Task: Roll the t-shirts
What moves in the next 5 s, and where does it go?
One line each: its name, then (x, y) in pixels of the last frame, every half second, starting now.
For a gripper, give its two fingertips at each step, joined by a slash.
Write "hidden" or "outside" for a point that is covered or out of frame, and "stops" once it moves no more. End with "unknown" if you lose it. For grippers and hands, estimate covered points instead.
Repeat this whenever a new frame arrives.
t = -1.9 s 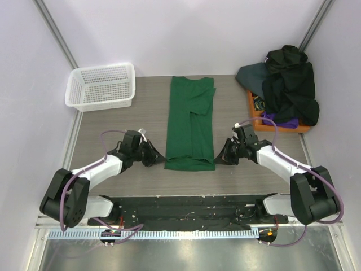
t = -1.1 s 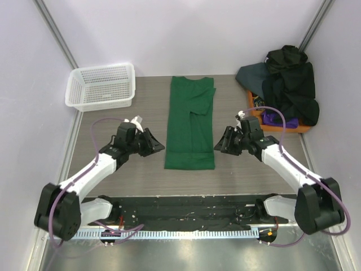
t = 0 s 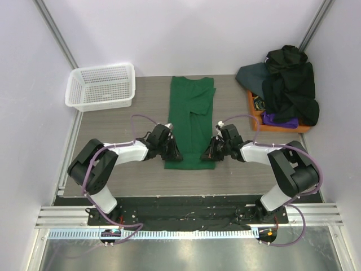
green t-shirt: (191, 124) (191, 124) (191, 124) (191, 124) (191, 124) (191, 125) (192, 128) (193, 131) stops
robot's left gripper: (180, 158)/(182, 158) (171, 155)/(174, 154) (154, 163)/(163, 163) (157, 166)/(166, 165) (162, 165)/(168, 165) (166, 167)/(168, 167) (166, 171)/(166, 171) (165, 171)/(165, 171) (165, 172)/(165, 172) stops
robot's right gripper: (202, 158)/(202, 158) (211, 155)/(212, 155) (212, 158)/(218, 158) (214, 166)/(220, 166) (212, 165)/(219, 164) (211, 166)/(212, 166) (213, 173)/(213, 173) (212, 177)/(219, 178) (210, 180)/(215, 180) (214, 181)/(214, 181) (214, 179)/(214, 179)

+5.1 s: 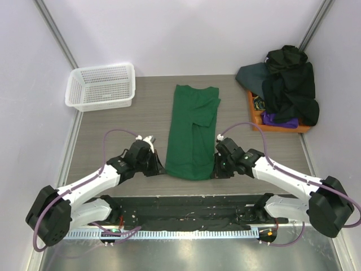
robot's left gripper: (165, 171)/(165, 171) (164, 164)/(164, 163) (169, 155)/(169, 155) (166, 159)/(166, 159) (161, 152)/(165, 151) (172, 161)/(173, 161) (174, 161)/(174, 161) (170, 158)/(171, 157) (167, 160)/(173, 159) (166, 170)/(172, 170) (165, 170)/(171, 169)
robot's right gripper: (213, 177)/(213, 177) (215, 168)/(215, 168) (216, 161)/(216, 161) (214, 155)/(214, 155) (216, 151)/(225, 153) (201, 160)/(201, 160) (198, 157)/(198, 157) (210, 153)/(210, 153) (216, 155)/(224, 157) (214, 164)/(221, 165) (215, 165)/(216, 166)

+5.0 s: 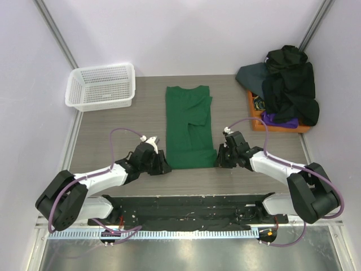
robot's left gripper: (165, 170)/(171, 169) (169, 169)/(169, 169) (167, 173)/(167, 173) (168, 166)/(168, 166) (167, 157)/(167, 157) (167, 152)/(168, 152) (167, 149)/(167, 149) (163, 142)/(167, 142) (162, 139)/(165, 138) (170, 147)/(173, 146) (174, 146)/(176, 146)
robot's right gripper: (215, 165)/(216, 166) (215, 166)/(215, 166) (215, 172)/(215, 172) (211, 165)/(211, 165) (213, 156)/(213, 156) (213, 151)/(213, 151) (213, 147)/(213, 147) (213, 137)/(218, 139) (198, 148)/(198, 148) (187, 150)/(187, 150) (187, 146)/(187, 146)

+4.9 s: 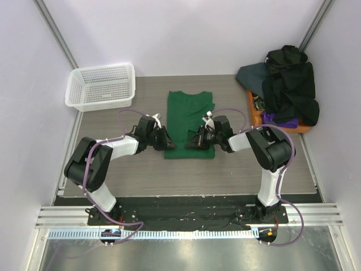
robot's left gripper: (174, 147)/(176, 146) (171, 144)/(173, 143) (172, 145)/(174, 144) (170, 147)/(171, 147) (167, 153)/(167, 153) (191, 146)/(191, 146) (192, 149)/(192, 149) (187, 147)/(187, 147) (169, 148)/(173, 147) (159, 162)/(165, 161) (162, 159)/(167, 158)
robot's right gripper: (187, 146)/(187, 146) (189, 142)/(189, 143) (195, 146)/(196, 146) (197, 148)/(197, 148) (208, 152)/(208, 152) (196, 150)/(196, 150) (198, 150)/(198, 150) (202, 146)/(202, 146) (212, 148)/(216, 148) (212, 158)/(218, 158) (212, 159)/(215, 158)

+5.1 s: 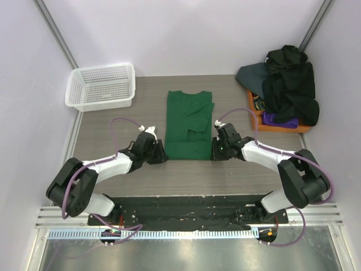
green t-shirt: (190, 126) (189, 127) (189, 133) (190, 134) (190, 132) stops
robot's left gripper: (162, 159)/(167, 158) (166, 157)/(166, 157) (165, 168)/(165, 168) (166, 161)/(166, 161) (167, 150)/(167, 150) (167, 146)/(167, 146) (165, 143)/(167, 142) (162, 135)/(166, 133) (167, 144)/(169, 143) (173, 144)/(175, 143) (177, 141)/(179, 140)
robot's right gripper: (212, 159)/(215, 158) (211, 159)/(211, 159) (212, 169)/(212, 169) (209, 163)/(209, 163) (210, 151)/(210, 151) (210, 144)/(210, 144) (211, 142)/(212, 142) (210, 131)/(212, 132) (188, 155)/(188, 155) (184, 146)/(184, 146) (184, 144)/(184, 144)

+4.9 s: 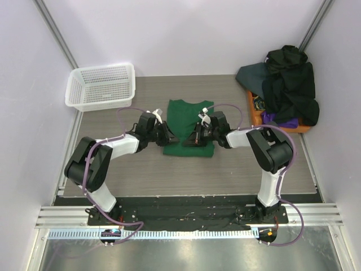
green t-shirt: (190, 129) (190, 129) (190, 129) (190, 128) (189, 129) (187, 131) (186, 134) (185, 135) (186, 138) (186, 142) (187, 143)
robot's left gripper: (177, 141)/(179, 140) (177, 139)/(179, 139) (178, 140)/(179, 139) (179, 131)/(180, 130) (177, 143)/(178, 143) (173, 149)/(174, 149) (165, 151)/(171, 150) (157, 164)/(163, 163) (158, 164)/(164, 163) (162, 164)/(162, 164) (162, 171)/(162, 171)
robot's right gripper: (184, 144)/(184, 144) (189, 140)/(189, 140) (191, 139)/(191, 139) (196, 136)/(196, 136) (196, 147)/(196, 147) (198, 153)/(198, 153) (202, 157)/(206, 157) (206, 165)/(212, 165) (207, 165)/(210, 164) (207, 166)/(207, 166) (209, 173)/(209, 173)

